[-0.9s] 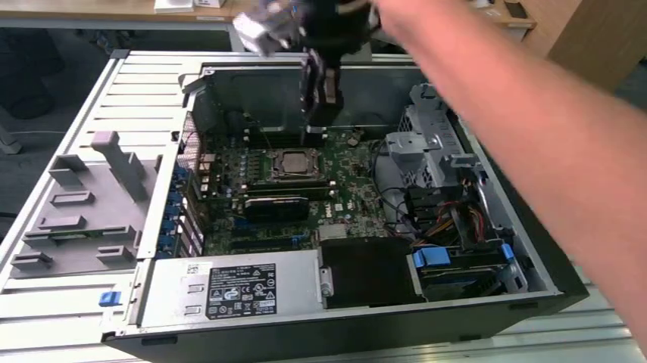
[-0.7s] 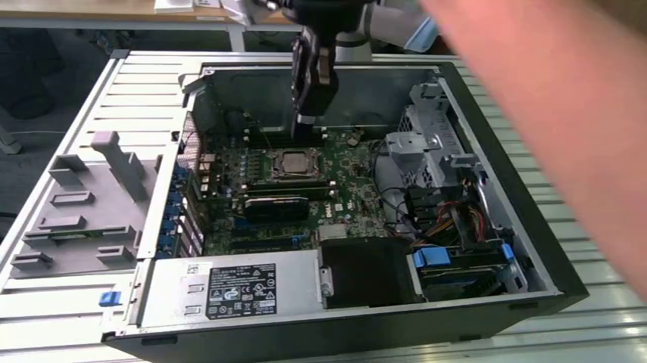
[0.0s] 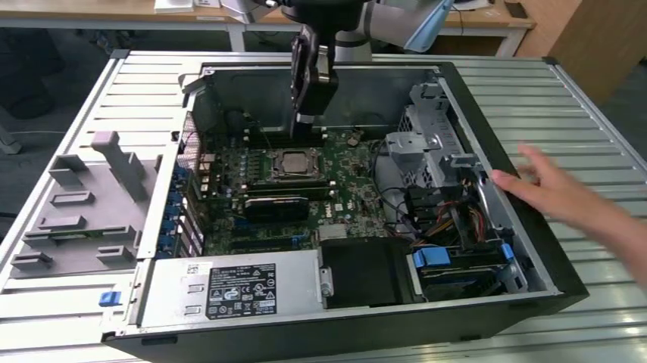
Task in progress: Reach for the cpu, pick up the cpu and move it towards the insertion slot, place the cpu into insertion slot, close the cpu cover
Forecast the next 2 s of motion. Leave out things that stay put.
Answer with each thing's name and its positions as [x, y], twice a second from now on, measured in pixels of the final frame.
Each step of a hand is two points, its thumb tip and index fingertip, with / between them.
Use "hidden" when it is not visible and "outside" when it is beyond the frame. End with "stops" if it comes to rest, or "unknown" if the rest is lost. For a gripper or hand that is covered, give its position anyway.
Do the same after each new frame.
open desktop computer case: [338, 205] [338, 205] [338, 205] [358, 205] [370, 206]
hand on the right: [493, 174]/[520, 147] [488, 181]/[518, 160] [485, 185]/[514, 164] [506, 186]/[531, 164] [519, 187]/[542, 163]

